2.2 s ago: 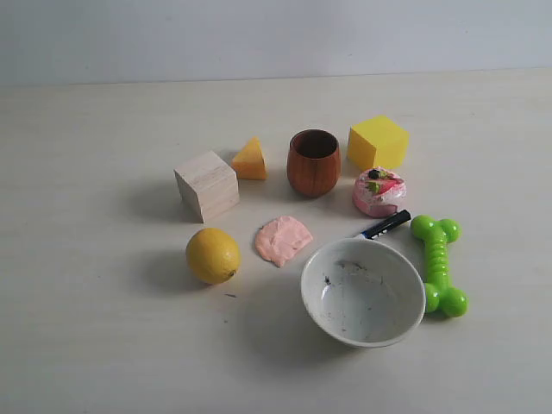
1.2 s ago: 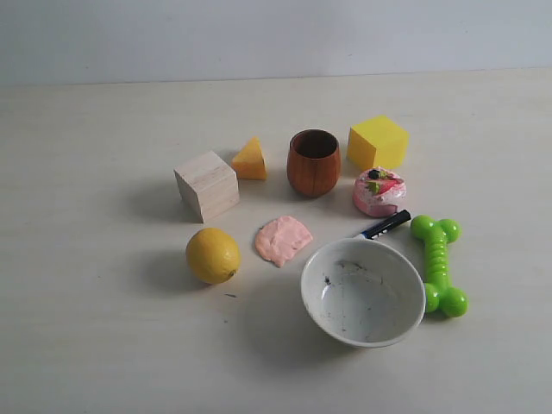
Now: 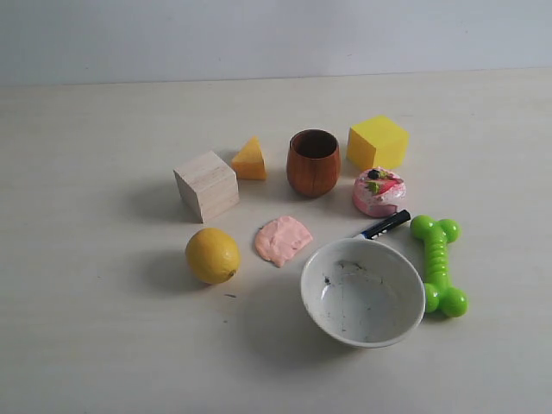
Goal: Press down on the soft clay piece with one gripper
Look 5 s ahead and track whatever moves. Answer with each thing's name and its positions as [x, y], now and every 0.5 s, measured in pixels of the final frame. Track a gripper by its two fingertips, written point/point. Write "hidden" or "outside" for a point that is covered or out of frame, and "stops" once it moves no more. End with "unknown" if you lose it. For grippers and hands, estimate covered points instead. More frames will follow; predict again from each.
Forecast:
robot's left gripper: outside outside [84, 16]/[84, 17] [172, 88]/[173, 88] [270, 151]/[270, 152] [265, 209]/[266, 210] [284, 216]/[284, 217] [291, 222]/[291, 223] [290, 231]/[290, 232] [291, 241]/[291, 241] [289, 250]/[290, 251]

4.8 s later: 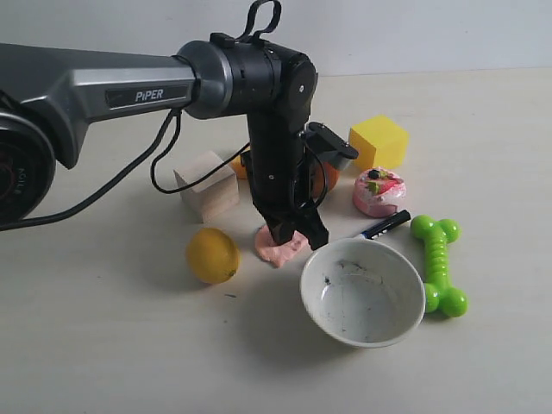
robot's left gripper: [289, 250]/[289, 250] [289, 258]/[289, 259] [288, 264]/[289, 264] [289, 265]/[289, 265] [287, 263]/[288, 264] [290, 253]/[290, 254] [290, 251]/[290, 251] [288, 246]/[288, 246] [296, 219]/[297, 220] [251, 185]/[251, 185] [157, 132]/[158, 132]

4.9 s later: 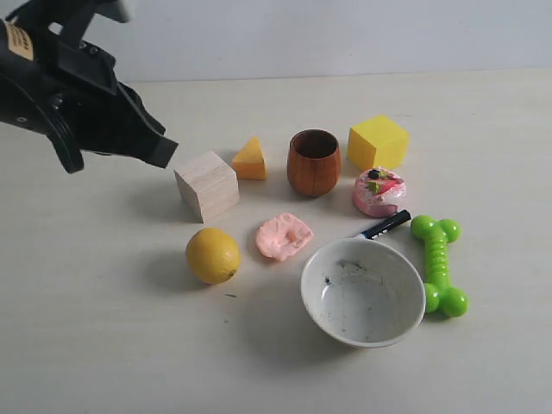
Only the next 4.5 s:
robot's left gripper: [163, 144]/[164, 144] [153, 129]/[154, 130] outside outside outside outside stops

